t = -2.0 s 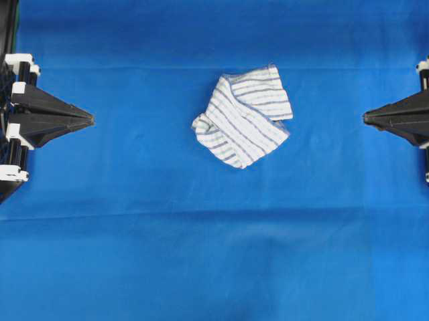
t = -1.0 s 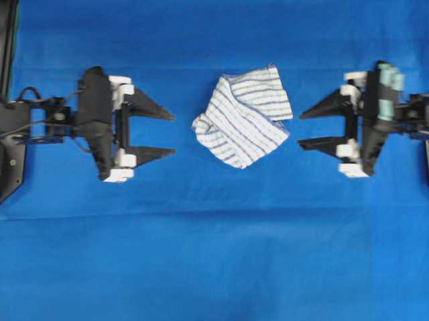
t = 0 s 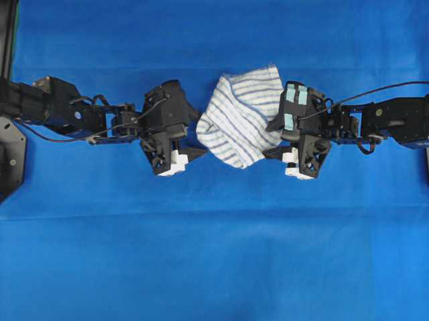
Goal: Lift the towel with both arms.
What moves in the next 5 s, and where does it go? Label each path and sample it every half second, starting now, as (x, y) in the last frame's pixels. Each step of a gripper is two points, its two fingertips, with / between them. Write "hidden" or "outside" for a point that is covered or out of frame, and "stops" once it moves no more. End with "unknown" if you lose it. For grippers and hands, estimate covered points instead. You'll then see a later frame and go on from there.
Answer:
white towel with blue stripes: (244, 116) (245, 112) (240, 105) (239, 94) (237, 75) (235, 57) (237, 107) (238, 132) stops
robot's left gripper: (206, 116)/(210, 154) (203, 127)/(203, 131) (204, 102)/(204, 107) (201, 71)/(201, 77) (182, 11)/(183, 18) (182, 7)/(184, 16) outside/(182, 50) (192, 43)/(199, 99) (198, 97)/(201, 143) (202, 126)/(203, 168) (202, 132)/(202, 171)
robot's right gripper: (265, 158)/(269, 122) (267, 144)/(269, 133) (262, 125)/(263, 111) (271, 86)/(273, 70) (296, 29)/(299, 7) (295, 30)/(298, 8) (291, 52)/outside (281, 98)/(290, 46) (282, 134)/(290, 93) (278, 168)/(284, 130) (274, 177)/(279, 141)

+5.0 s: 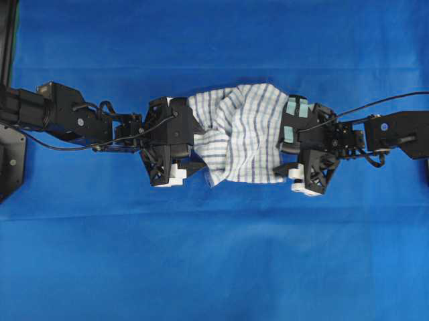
white towel with blue stripes: (238, 132) (237, 130) (234, 118) (230, 93) (227, 69) (225, 46) (225, 82) (225, 112) (225, 118) stops
robot's left gripper: (202, 132)/(202, 171) (196, 146)/(196, 151) (194, 117)/(195, 123) (186, 75)/(187, 83) (171, 19)/(172, 29) outside outside/(167, 42) outside/(164, 73) (170, 84)/(171, 137) (169, 113)/(169, 158) (180, 123)/(180, 164)
robot's right gripper: (274, 177)/(279, 141) (274, 163)/(275, 151) (274, 141)/(276, 127) (295, 93)/(298, 75) (322, 34)/(327, 11) (331, 9)/outside (316, 40)/outside (309, 52)/outside (279, 133)/(287, 83) (260, 161)/(265, 119) (250, 168)/(255, 129)

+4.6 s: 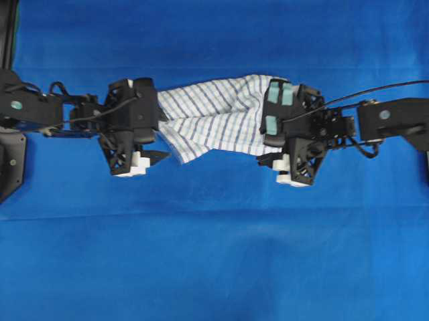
white towel with blue stripes: (225, 118) (225, 118) (225, 118) (221, 115) (208, 132) (214, 82) (220, 85) (226, 103) (231, 122) (233, 126) (233, 126)
robot's left gripper: (172, 115)/(173, 159) (179, 124)/(180, 165) (179, 129)/(179, 160) (174, 139)/(174, 142) (171, 104)/(172, 109) (163, 55)/(163, 61) (150, 12)/(151, 19) (154, 12)/(155, 21) outside/(160, 62) (177, 54)/(179, 116) (180, 109)/(179, 158)
robot's right gripper: (257, 164)/(262, 122) (251, 169)/(256, 130) (251, 164)/(256, 133) (252, 152)/(254, 138) (256, 119)/(260, 102) (270, 65)/(275, 43) (287, 21)/outside (289, 25)/outside (281, 50)/outside (275, 101)/(286, 44) (274, 141)/(281, 95)

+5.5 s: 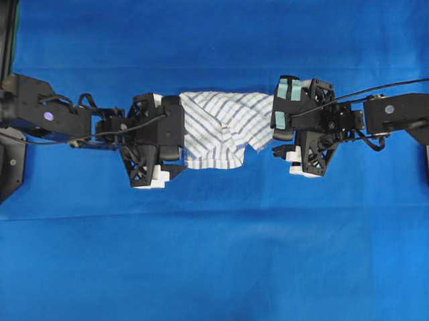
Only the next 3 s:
white towel with blue stripes: (233, 126) (231, 125) (230, 124) (226, 113) (223, 82) (220, 44) (216, 45)
robot's left gripper: (192, 129)/(190, 172) (195, 133)/(194, 173) (190, 145)/(190, 150) (186, 112)/(186, 118) (167, 55)/(167, 61) (151, 12)/(152, 20) (148, 6)/(149, 16)
robot's right gripper: (273, 155)/(279, 115) (273, 150)/(279, 112) (275, 136)/(277, 124) (274, 106)/(277, 92) (289, 48)/(294, 31) outside outside

